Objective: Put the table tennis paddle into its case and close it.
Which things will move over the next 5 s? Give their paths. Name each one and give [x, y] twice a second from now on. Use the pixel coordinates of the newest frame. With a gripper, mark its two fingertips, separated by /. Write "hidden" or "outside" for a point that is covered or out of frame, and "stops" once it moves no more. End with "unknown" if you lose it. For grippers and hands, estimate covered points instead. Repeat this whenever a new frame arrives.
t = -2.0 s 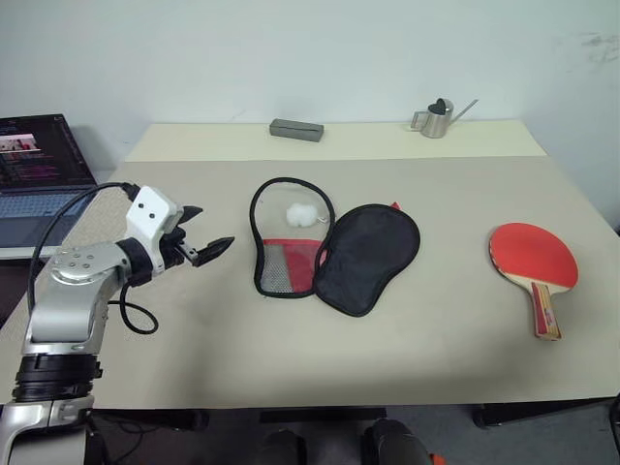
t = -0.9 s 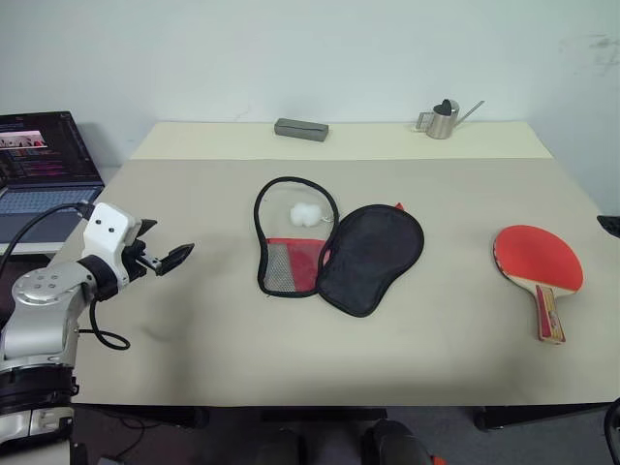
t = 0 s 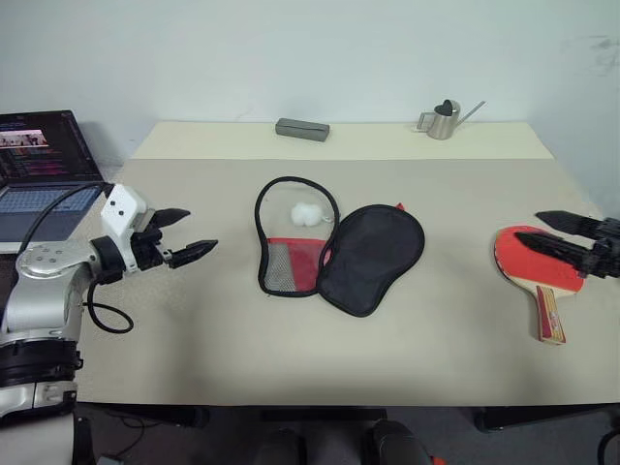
left gripper: [191, 212]/[218, 241] [248, 222]/[264, 258] [266, 223]/[277, 261] [279, 222]/[286, 261] [278, 230]/[282, 271] [280, 231]/[282, 273] [282, 236]/[284, 280] [285, 241]/[288, 285] stops
right gripper: [535, 214]/[513, 233] [441, 232]/[423, 250] [431, 235]/[411, 248] [428, 234]/[404, 242] [427, 242]/[407, 248] [420, 245]/[410, 247] [413, 239]/[409, 242] [417, 219]/[414, 222] [410, 214]/[407, 218] [408, 213]/[405, 217] [408, 210]/[404, 214]

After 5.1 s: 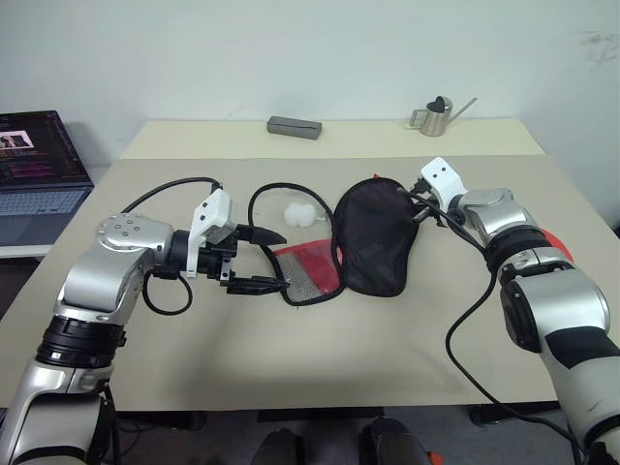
red table tennis paddle: [539, 271] [539, 271] [539, 271] [539, 271] [539, 271] [539, 271] [538, 271] [532, 267] [518, 257] [452, 208] [390, 211]
left gripper: [287, 241]/[290, 285] [288, 241]/[291, 284] [298, 238]/[301, 281] [324, 233]/[322, 278] [333, 229]/[328, 275] [340, 222]/[333, 268] [340, 219]/[332, 264] [320, 220]/[317, 263] [300, 222]/[301, 263] [279, 225]/[285, 263] [268, 215]/[282, 251]
right gripper: [408, 209]/[404, 213] [412, 193]/[399, 207] [451, 168]/[421, 185] [528, 225]/[486, 237] [546, 259]/[504, 269] [554, 279]/[517, 288] [558, 293]/[525, 300] [549, 293]/[526, 298] [533, 285]/[518, 288] [469, 239]/[454, 242] [409, 240]/[397, 243]

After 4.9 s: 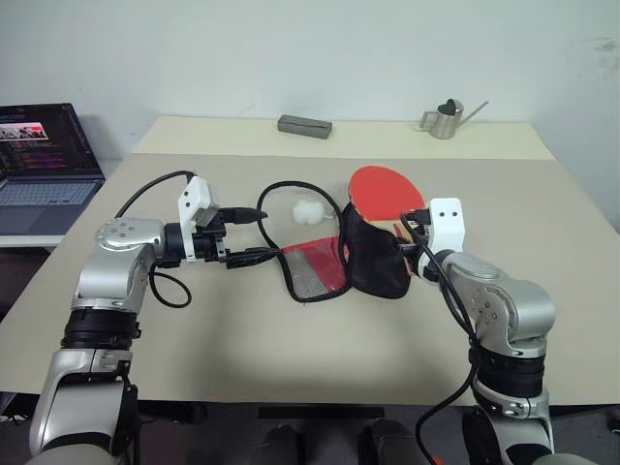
red table tennis paddle: [389, 209] [387, 218] [382, 226] [378, 229] stops
left gripper: [268, 215]/[282, 251] [270, 215]/[283, 251] [273, 214]/[284, 252] [274, 214]/[285, 252] [275, 215]/[286, 252] [276, 215]/[287, 252] [292, 223]/[298, 263] [310, 232]/[312, 276] stops
right gripper: [409, 238]/[396, 241] [406, 247]/[393, 251] [400, 256]/[387, 260] [394, 260]/[381, 264] [399, 259]/[377, 264] [404, 239]/[372, 245] [424, 252]/[402, 260] [436, 282]/[427, 292] [429, 275]/[417, 289] [424, 266]/[412, 281] [427, 258]/[414, 272]

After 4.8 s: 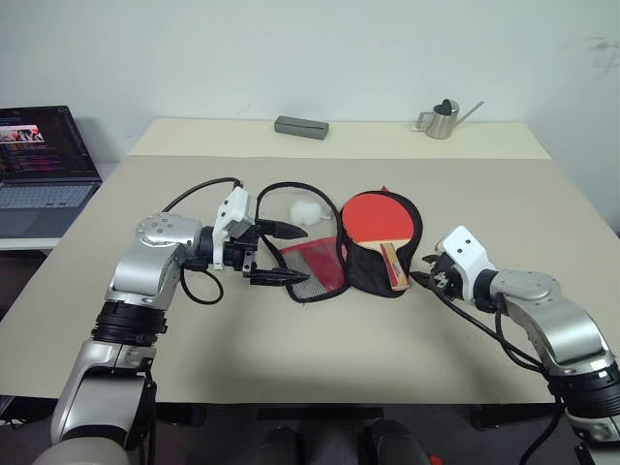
red and black paddle case: [340, 241] [340, 241] [340, 241] [340, 241] [340, 241] [340, 241] [340, 241] [340, 241] [340, 241] [342, 240] [354, 232]
left gripper: [308, 235]/[310, 277] [308, 237]/[309, 279] [309, 239]/[309, 282] [310, 238]/[310, 281] [311, 238]/[311, 281] [305, 238]/[306, 278] [276, 233]/[283, 263] [246, 229]/[259, 248] [249, 233]/[255, 240] [273, 234]/[274, 237] [313, 201]/[314, 204]
right gripper: [421, 259]/[410, 274] [435, 256]/[421, 269] [431, 269]/[422, 283] [415, 280]/[414, 283] [402, 278]/[401, 280] [394, 272]/[393, 275] [396, 255]/[396, 258] [399, 238]/[399, 242] [398, 235]/[398, 239] [399, 236]/[399, 240] [409, 240]/[409, 244]

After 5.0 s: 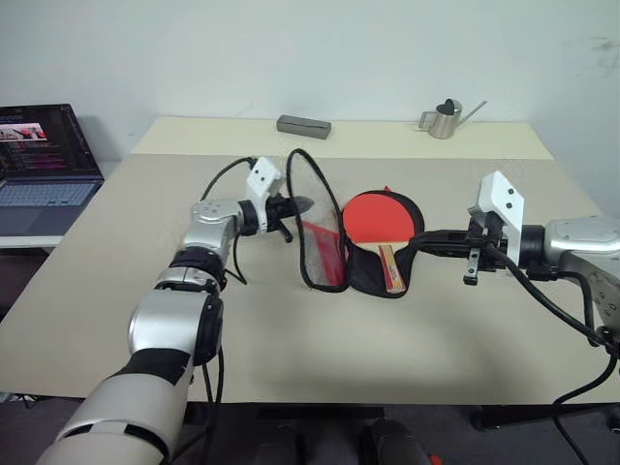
red table tennis paddle: [379, 233] [379, 233] [379, 233] [379, 233] [379, 233] [379, 233] [379, 233] [378, 233] [377, 232] [372, 239] [377, 256]
red and black paddle case: [354, 232] [380, 240] [380, 240] [381, 240] [381, 240] [380, 240] [380, 240] [379, 240] [378, 240] [373, 247] [377, 266]
left gripper: [313, 201]/[314, 204] [378, 222]/[379, 225] [347, 215]/[348, 218] [316, 208]/[317, 211] [298, 210]/[299, 213] [309, 217]/[310, 220] [327, 215]/[328, 219] [326, 215]/[327, 219] [325, 217]/[326, 221] [317, 243]/[317, 247] [307, 264]/[307, 268]
right gripper: [409, 240]/[409, 244] [465, 225]/[465, 229] [464, 212]/[456, 222] [463, 199]/[447, 216] [452, 202]/[430, 221] [430, 226]/[408, 234] [415, 242]/[401, 240] [404, 246]/[393, 243] [400, 248]/[393, 246] [395, 258]/[391, 257] [401, 279]/[397, 277]

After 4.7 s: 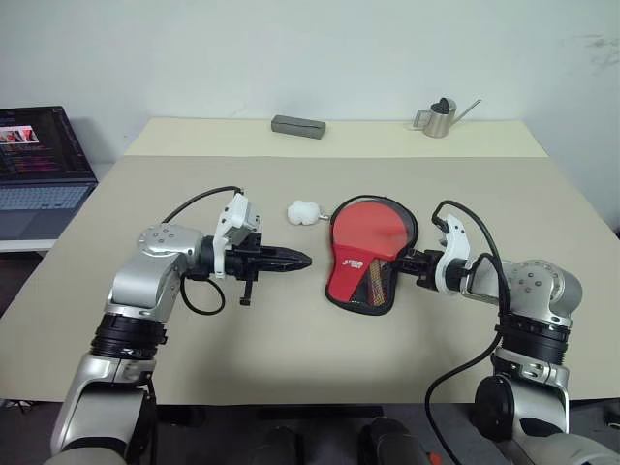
red table tennis paddle: [370, 243] [382, 264] [393, 285] [401, 294] [406, 296] [408, 298] [412, 301] [412, 301] [409, 300] stops
red and black paddle case: [370, 253] [382, 275] [393, 297] [401, 308] [405, 310] stops
white plush zipper charm: [304, 213] [313, 218] [322, 223] [327, 229] [329, 232] [331, 233] [334, 235] [334, 235] [331, 234] stops
left gripper: [311, 259]/[311, 263] [305, 267]/[305, 272] [299, 276]/[299, 281] [298, 277]/[298, 282] [298, 279]/[298, 284] [299, 281]/[299, 285] [303, 282]/[303, 286] [305, 280]/[305, 284] [306, 280]/[306, 284] [309, 267]/[310, 276] [303, 248]/[308, 271]
right gripper: [392, 264]/[388, 263] [406, 288]/[402, 286] [420, 312]/[416, 309] [428, 323]/[424, 320] [432, 325]/[428, 322] [435, 326]/[431, 324] [439, 329]/[435, 326] [441, 330]/[436, 326] [458, 312]/[449, 307] [431, 268]/[416, 295] [408, 253]/[392, 293]

